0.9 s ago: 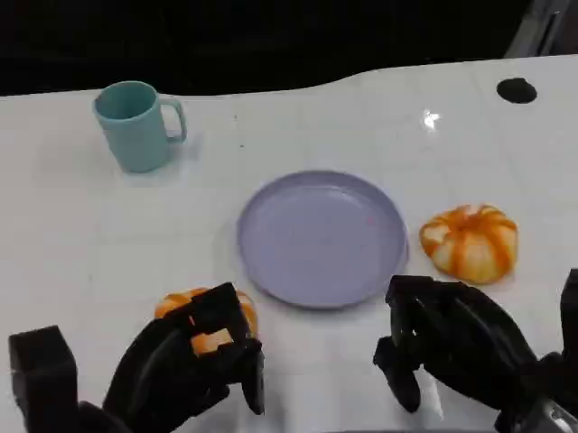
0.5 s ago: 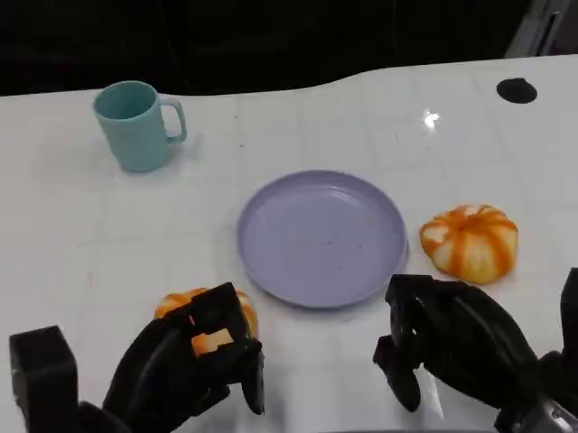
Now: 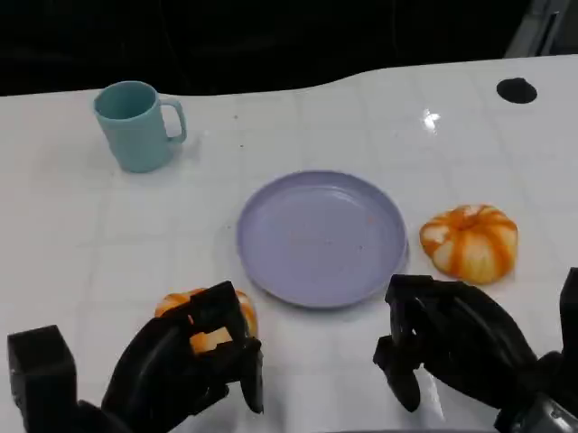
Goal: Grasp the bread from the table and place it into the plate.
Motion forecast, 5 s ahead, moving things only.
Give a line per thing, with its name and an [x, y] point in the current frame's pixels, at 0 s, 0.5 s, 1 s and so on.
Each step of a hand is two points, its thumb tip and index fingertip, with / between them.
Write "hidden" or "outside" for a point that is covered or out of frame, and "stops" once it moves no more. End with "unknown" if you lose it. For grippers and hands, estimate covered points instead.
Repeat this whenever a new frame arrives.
orange striped bread roll: [206, 331] [206, 331] [206, 331] [208, 329] [210, 325] [189, 318] [178, 290] [225, 246] [273, 203] [292, 221] [312, 238]
left robot hand: [257, 410]/[246, 345] [236, 400]/[243, 313] [215, 391]/[240, 281] [208, 378]/[235, 274] [212, 363]/[230, 285] [195, 347]/[194, 290] [185, 323]/[182, 267] [229, 283]/[229, 225] [274, 244]/[277, 183] [284, 249]/[306, 183] [294, 255]/[335, 182]
right robot hand: [412, 408]/[403, 355] [413, 410]/[403, 357] [413, 412]/[404, 358] [416, 413]/[405, 360] [419, 413]/[408, 361] [418, 413]/[407, 361] [418, 413]/[406, 361] [418, 418]/[405, 365] [417, 423]/[405, 370] stops

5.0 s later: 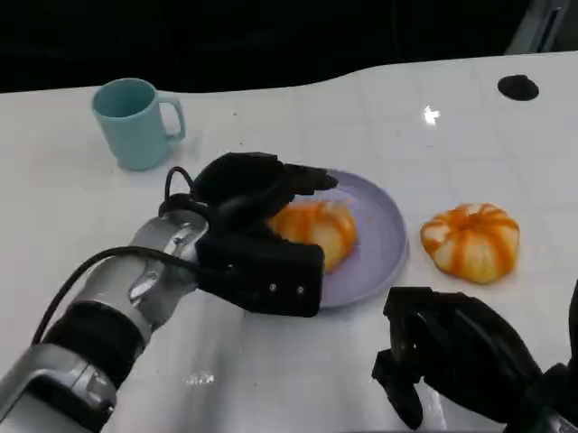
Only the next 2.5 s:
left robot hand: [294, 255]/[335, 182] [299, 266]/[328, 194] [299, 278]/[306, 238] [289, 318]/[283, 286] [275, 374]/[267, 321] [265, 419]/[254, 349]

